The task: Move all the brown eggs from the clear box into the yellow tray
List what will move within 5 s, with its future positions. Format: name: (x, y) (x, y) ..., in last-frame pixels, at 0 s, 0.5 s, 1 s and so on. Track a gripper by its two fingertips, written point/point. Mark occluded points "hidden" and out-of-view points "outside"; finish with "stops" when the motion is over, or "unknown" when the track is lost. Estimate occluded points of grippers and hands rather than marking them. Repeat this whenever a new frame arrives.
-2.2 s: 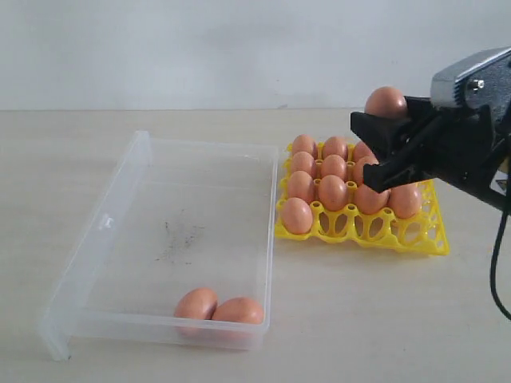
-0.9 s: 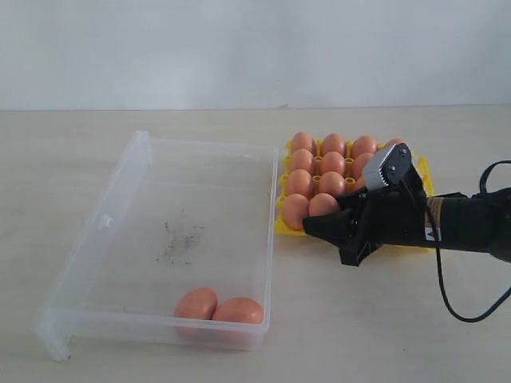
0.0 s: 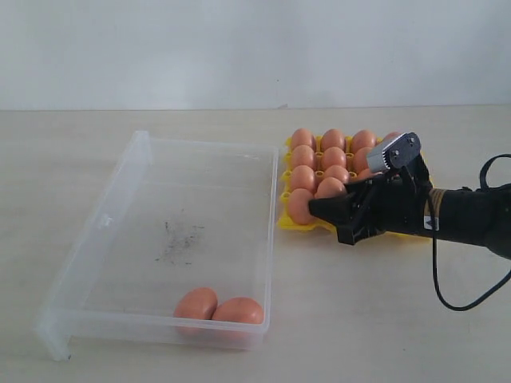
brown egg: (196, 308) (196, 308) (196, 308) (196, 308) (196, 308) (196, 308) (195, 307) (186, 304) (176, 300) (169, 296) (165, 297)
robot's right gripper: (312, 206)/(329, 194) (318, 204)/(336, 193) (318, 185)/(341, 174) (318, 152)/(328, 146) (231, 158)/(231, 158) (288, 175)/(288, 175) (205, 298)/(198, 259) (208, 312)/(194, 270) (181, 318)/(164, 275) (176, 313)/(163, 280) (171, 324)/(165, 289)

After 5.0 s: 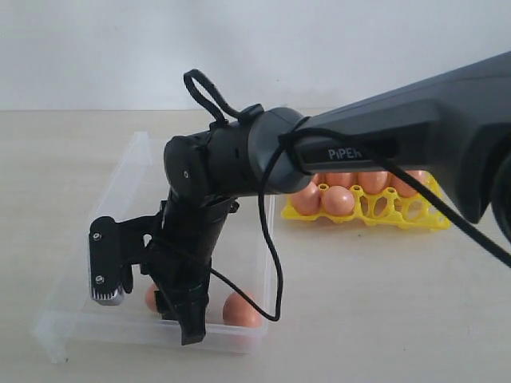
brown egg: (164, 297) (166, 246) (196, 150) hidden hidden (316, 110) (410, 110) (384, 166) (378, 176) (374, 177) (370, 178)
robot's right gripper: (170, 322)/(164, 289) (135, 265)/(147, 235) (177, 174)/(199, 148) (387, 59)/(422, 34) (461, 24)/(505, 3) (308, 117)/(341, 97) (385, 120)/(422, 106) (365, 179)/(381, 170) (361, 185)/(376, 176) (363, 183)/(378, 174) (355, 180)/(372, 172)

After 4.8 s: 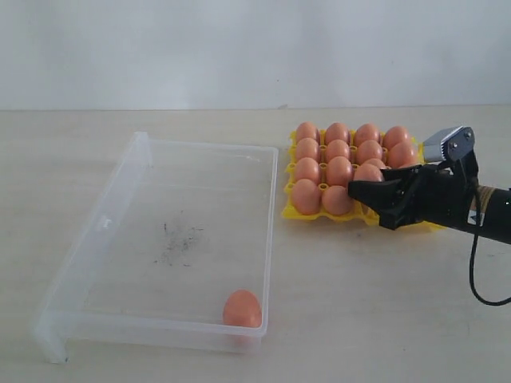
brown egg: (368, 180) (373, 177) (372, 188) (377, 194) stops
brown egg: (242, 310) (242, 310) (242, 310) (242, 310) (242, 310) (242, 310) (242, 310) (242, 310) (250, 312) (253, 313) (263, 310)
clear plastic box: (174, 246) (174, 246) (174, 246) (174, 246) (174, 246) (174, 246) (174, 246) (174, 246) (179, 247) (180, 249) (185, 249)
robot's right gripper: (352, 186)/(368, 176) (356, 181)/(373, 172) (355, 182)/(376, 174) (364, 111)/(386, 103) (254, 152)/(254, 152) (300, 187)/(300, 187) (183, 292)/(227, 269) (208, 292)/(244, 270) (220, 311)/(256, 288) (215, 327)/(252, 304) (229, 323)/(261, 295)

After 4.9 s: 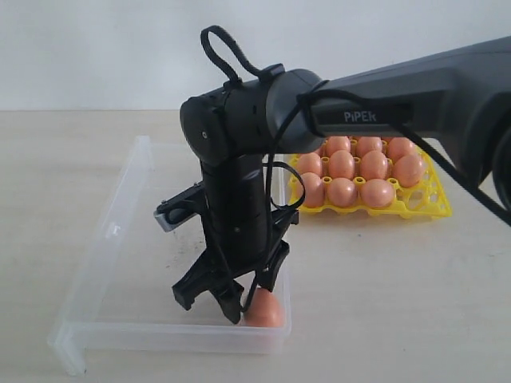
brown egg: (263, 310) (263, 310) (265, 309) (268, 301) (262, 292) (257, 283) (265, 284) (273, 285) hidden hidden (428, 96)
clear plastic box: (185, 249) (185, 249) (186, 249) (191, 248) (192, 248) (194, 247) (196, 247) stops
robot's right gripper: (233, 318)/(264, 290) (229, 335)/(261, 308) (235, 334)/(262, 303) (248, 324)/(272, 292) (248, 322)/(271, 294) (245, 313)/(259, 284) (240, 316)/(263, 272) (263, 309)/(279, 280) (159, 156)/(185, 133) (175, 92)/(212, 67) (442, 90)/(488, 80)

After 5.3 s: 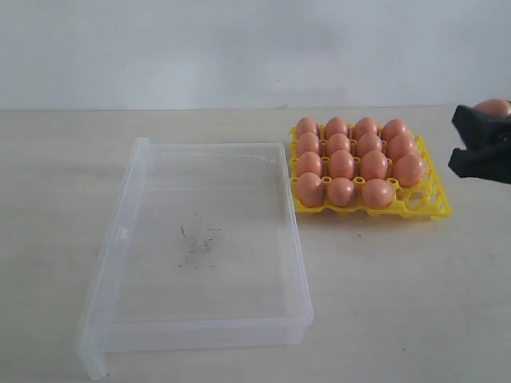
brown egg: (493, 117) (432, 164) (423, 181) (421, 188) (416, 192) (414, 194) hidden hidden hidden hidden (420, 190)
robot's right gripper: (459, 112)/(496, 108) (400, 170)/(422, 163) (407, 175)/(430, 168) (403, 182)/(426, 175) (397, 183)/(427, 174) (367, 170)/(367, 170) (362, 198)/(362, 198) (369, 192)/(369, 192) (358, 174)/(358, 174) (345, 191)/(345, 191) (328, 160)/(328, 160)

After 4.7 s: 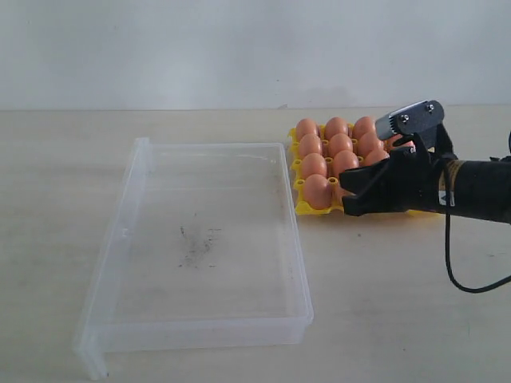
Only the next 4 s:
robot's right gripper: (344, 180)/(344, 180) (323, 153)/(323, 153) (322, 152)/(322, 152) (388, 94)/(388, 94) outside outside outside stops

